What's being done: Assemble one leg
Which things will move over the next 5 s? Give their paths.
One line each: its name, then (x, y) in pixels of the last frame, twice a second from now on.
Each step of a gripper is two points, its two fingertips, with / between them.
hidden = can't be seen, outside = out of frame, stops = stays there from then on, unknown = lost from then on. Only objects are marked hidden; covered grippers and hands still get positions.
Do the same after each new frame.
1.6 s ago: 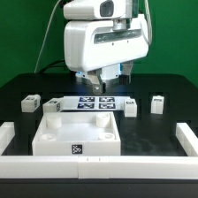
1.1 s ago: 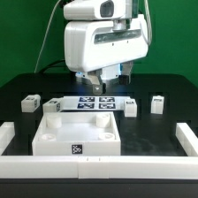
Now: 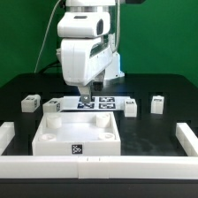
white square tabletop: (77, 132) (77, 132) (77, 132) (77, 132) (77, 132) (78, 133) (81, 133) (90, 133) (125, 138) (133, 140) (140, 142)
gripper: (87, 101)/(97, 91) (88, 104)/(90, 96) (82, 115)/(78, 104) (85, 120)/(82, 109) (87, 126)/(84, 115) (86, 123)/(85, 118) (85, 121)/(85, 120) (94, 121)/(94, 120) (126, 125)/(126, 124) (144, 128)/(144, 127) (143, 131)/(141, 126)

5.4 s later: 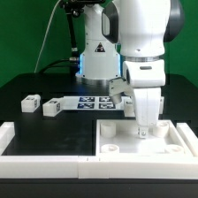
gripper: (143, 135)/(140, 122) (143, 130)/(140, 117) (142, 108)/(142, 99) (138, 108)/(147, 100) (134, 106)/(156, 100) (134, 105)/(161, 102) (138, 102)/(165, 102) (144, 101)/(171, 100) (142, 99)/(168, 99) (143, 98)/(168, 99) (145, 99)/(170, 101)

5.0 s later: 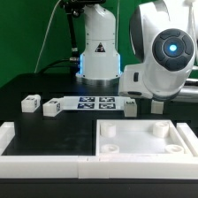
white table leg: (157, 105) (157, 105) (157, 105) (157, 99) (157, 93) (158, 93) (160, 96) (166, 89) (174, 86) (171, 85) (171, 87)
gripper: (145, 99)/(170, 101) (145, 102)/(170, 103) (148, 103)/(167, 104) (152, 103)/(163, 104) (152, 96)/(163, 97) (152, 91)/(163, 91) (154, 93)/(166, 93) (158, 83)/(171, 82) (169, 83)/(181, 81) (164, 81)/(176, 80) (159, 82)/(172, 81)

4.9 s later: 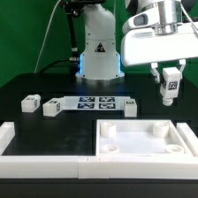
white table leg: (171, 86) (171, 94) (173, 100) (173, 105) (172, 117) (171, 123) (177, 125) (177, 128) (178, 130) stops
gripper: (163, 82)/(175, 81) (162, 87)/(176, 86) (164, 98)/(178, 97) (164, 100)/(179, 98) (161, 112)/(177, 110) (161, 118)/(177, 117) (167, 119)/(183, 117) (166, 123)/(182, 121) (168, 126)/(183, 124) (158, 127)/(192, 124) (160, 114)/(195, 111)

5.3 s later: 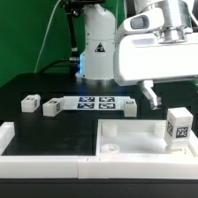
gripper: (161, 107)/(196, 104) (160, 112)/(194, 106) (158, 109)/(192, 100) (156, 112)/(193, 106) (154, 124)/(191, 119) (163, 124)/(186, 121) (167, 123)/(184, 122) (174, 120)/(191, 125) (178, 119)/(192, 126) (165, 119)/outside (165, 123)/outside

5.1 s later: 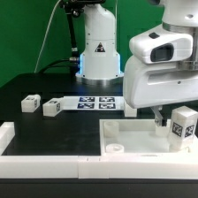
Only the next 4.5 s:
gripper: (166, 124)/outside (169, 125)/(195, 119) (174, 123)/(191, 121) (174, 121)/(191, 125) (176, 120)/(190, 127) (167, 119)/outside (167, 124)/outside (167, 128)/outside (176, 126)/(190, 122) (174, 125)/(192, 125)

